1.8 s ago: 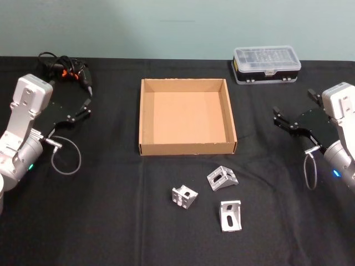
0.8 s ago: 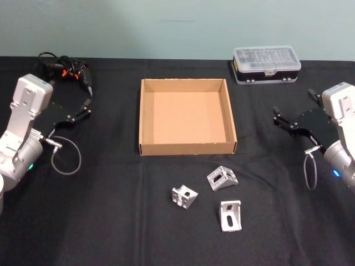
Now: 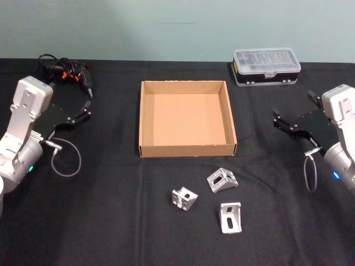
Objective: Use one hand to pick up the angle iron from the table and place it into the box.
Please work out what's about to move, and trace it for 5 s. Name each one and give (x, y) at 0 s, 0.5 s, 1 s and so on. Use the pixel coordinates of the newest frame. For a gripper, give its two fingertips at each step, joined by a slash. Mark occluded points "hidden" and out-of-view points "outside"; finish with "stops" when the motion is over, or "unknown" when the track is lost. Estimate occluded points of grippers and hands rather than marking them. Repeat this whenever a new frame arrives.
robot's right gripper: (276, 111)/(309, 94) (280, 94)/(314, 77) (279, 62)/(314, 41) (246, 91)/(268, 60) (231, 148)/(240, 113) (229, 192)/(229, 155) (231, 216)/(227, 178) (237, 226)/(231, 187) (231, 227)/(226, 189) (234, 229)/(229, 192) (235, 230)/(231, 195)

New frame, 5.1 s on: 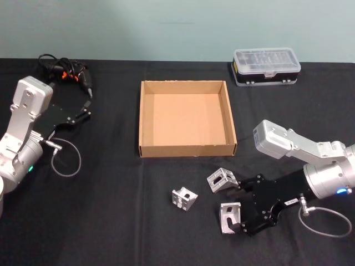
silver angle bracket: (230, 217) (230, 218) (228, 211) (217, 159) (205, 107) (193, 86) (181, 91) (179, 96) (180, 101) (181, 105) (180, 106)
robot's right gripper: (234, 228)/(231, 196) (230, 217)/(229, 202) (229, 210)/(229, 206) (219, 185)/(219, 182) (210, 97)/(212, 93) (198, 73)/(200, 70) (183, 85)/(184, 82) (181, 89)/(182, 86) (179, 99)/(184, 91) (175, 103)/(187, 83) (175, 100)/(191, 74)

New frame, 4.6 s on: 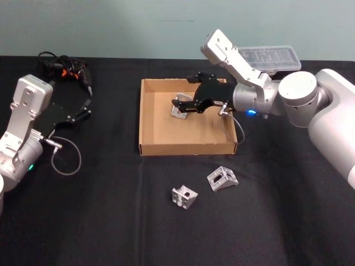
robot's right gripper: (175, 103)/(188, 81) (176, 95)/(193, 69) (199, 67)/(221, 39) (221, 88)/(243, 56) (231, 136)/(245, 102) (240, 169)/(246, 134) (236, 178)/(238, 144) (231, 186)/(228, 152) (234, 192)/(228, 158) (230, 198)/(224, 164) (228, 197)/(222, 164)

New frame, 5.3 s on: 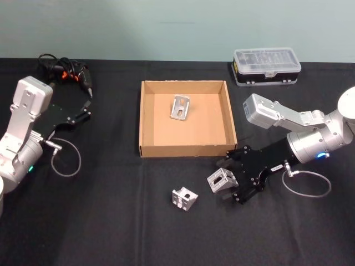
silver angle bracket: (222, 179) (222, 179) (222, 179) (221, 175) (214, 154) (207, 132) (203, 117) (205, 112) (207, 108) (211, 116) (212, 123)
robot's right gripper: (227, 198)/(220, 165) (228, 192)/(222, 160) (227, 193)/(221, 161) (227, 192)/(222, 169) (226, 189)/(223, 174) (216, 171)/(215, 156) (207, 118)/(211, 103) (204, 118)/(210, 103) (207, 116)/(213, 102) (210, 118)/(216, 104) (209, 126)/(221, 99)

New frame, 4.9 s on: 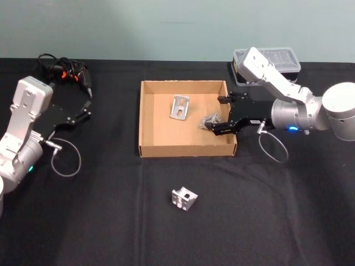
robot's right gripper: (208, 125)/(220, 100) (208, 123)/(222, 95) (205, 96)/(223, 67) (199, 89)/(222, 57) (191, 125)/(214, 91) (187, 158)/(205, 123) (183, 188)/(196, 152) (180, 205)/(192, 168) (180, 214)/(192, 177) (177, 218)/(189, 182) (177, 213)/(186, 185)

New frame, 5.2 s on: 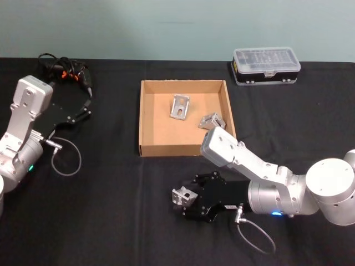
silver angle bracket: (184, 197) (184, 192) (183, 187) (176, 125) (178, 121) (181, 117) (183, 120) (184, 127) (184, 131) stops
robot's right gripper: (178, 209)/(185, 186) (184, 198)/(186, 192) (183, 192)/(184, 187) (176, 129)/(178, 124) (179, 105)/(181, 101) (179, 115)/(182, 111) (179, 122)/(182, 118) (174, 128)/(184, 113) (173, 116)/(193, 90) (208, 79)/(237, 57) (253, 89)/(287, 71)

